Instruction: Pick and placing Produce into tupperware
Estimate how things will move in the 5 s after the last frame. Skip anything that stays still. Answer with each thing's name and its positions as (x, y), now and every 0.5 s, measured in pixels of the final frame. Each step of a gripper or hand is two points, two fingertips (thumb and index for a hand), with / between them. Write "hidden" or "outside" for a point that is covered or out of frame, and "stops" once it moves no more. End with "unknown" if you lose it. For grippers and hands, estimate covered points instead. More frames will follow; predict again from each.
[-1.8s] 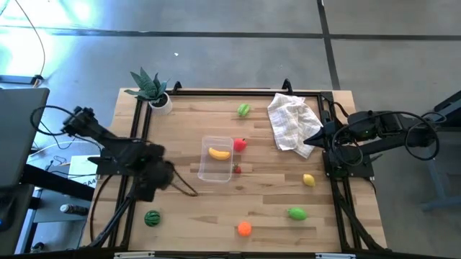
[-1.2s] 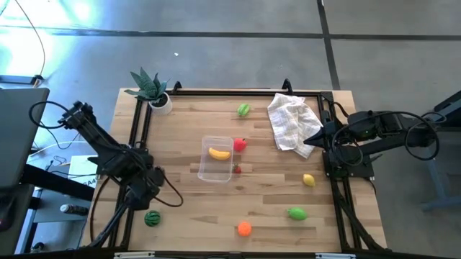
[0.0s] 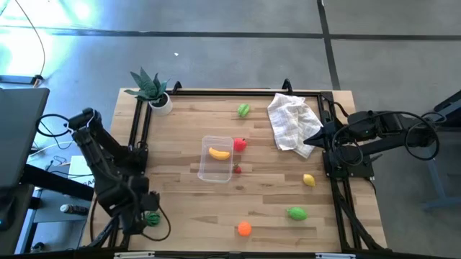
robot's left gripper: (147, 200)/(144, 219) (150, 206)/(148, 224) (153, 212)/(151, 228) (153, 215)/(152, 230) (152, 213)/(150, 231) (151, 210)/(149, 230) (150, 209)/(148, 229) (152, 209)/(150, 227) stops

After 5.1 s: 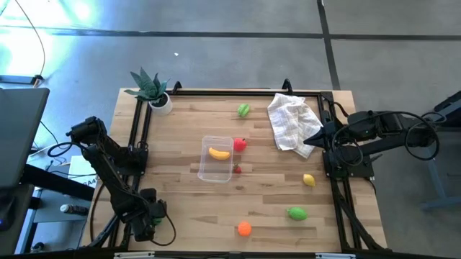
striped toy watermelon: (154, 217) (167, 214) (201, 166) (211, 164) (214, 163) (213, 162) stops
robot's left gripper: (155, 211)/(154, 226) (171, 205)/(168, 221) (202, 157)/(200, 174) (214, 148)/(211, 163) (218, 159)/(212, 172) (219, 160)/(214, 172) (216, 158)/(211, 170) (214, 158)/(210, 171) (214, 157)/(209, 172) (214, 156)/(210, 170) (224, 150)/(220, 165)

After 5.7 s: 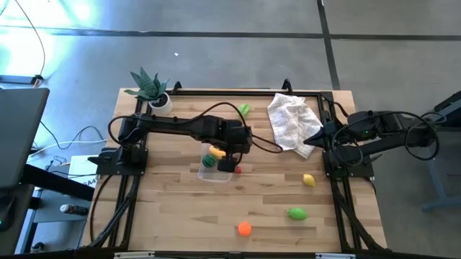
robot's left gripper: (239, 143)/(236, 158) (235, 152)/(230, 165) (225, 168)/(219, 179) (224, 168)/(220, 179) (245, 122)/(245, 133) (255, 108)/(258, 116) (250, 97)/(254, 103) (241, 100)/(246, 105) (238, 102)/(246, 112) (238, 105)/(246, 116) (242, 108)/(250, 116)

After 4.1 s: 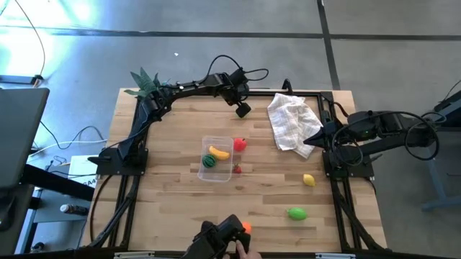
human hand: (226, 255)/(238, 241) (228, 254)/(240, 241) (229, 253)/(242, 242) (233, 254)/(244, 242) (236, 255)/(244, 242) (238, 256)/(245, 242) (239, 257)/(245, 243) stops
robot's left gripper: (238, 102)/(246, 112) (239, 109)/(247, 119) (242, 107)/(250, 116) (244, 108)/(251, 117) stops

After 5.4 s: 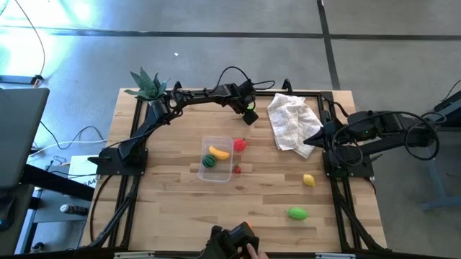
light green ridged fruit: (249, 110) (251, 110) (253, 111) (240, 111) (232, 129) (226, 151) (218, 162) (214, 169) hidden hidden hidden
robot's left gripper: (246, 110)/(251, 116) (246, 110)/(251, 116) (250, 109)/(254, 116) (238, 106)/(238, 115) (231, 127)/(226, 137) (217, 146)/(212, 155) (211, 156)/(206, 166) (209, 162)/(204, 171) (211, 164)/(204, 172) stops

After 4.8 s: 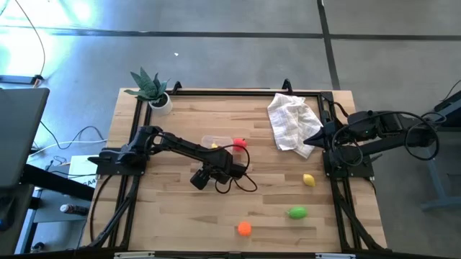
robot's left gripper: (210, 166)/(203, 174) (208, 165)/(201, 174) (208, 164)/(199, 175) (216, 161)/(209, 172) (228, 129)/(225, 140) (220, 127)/(217, 135) (198, 148)/(196, 153) (180, 140)/(179, 145) stops

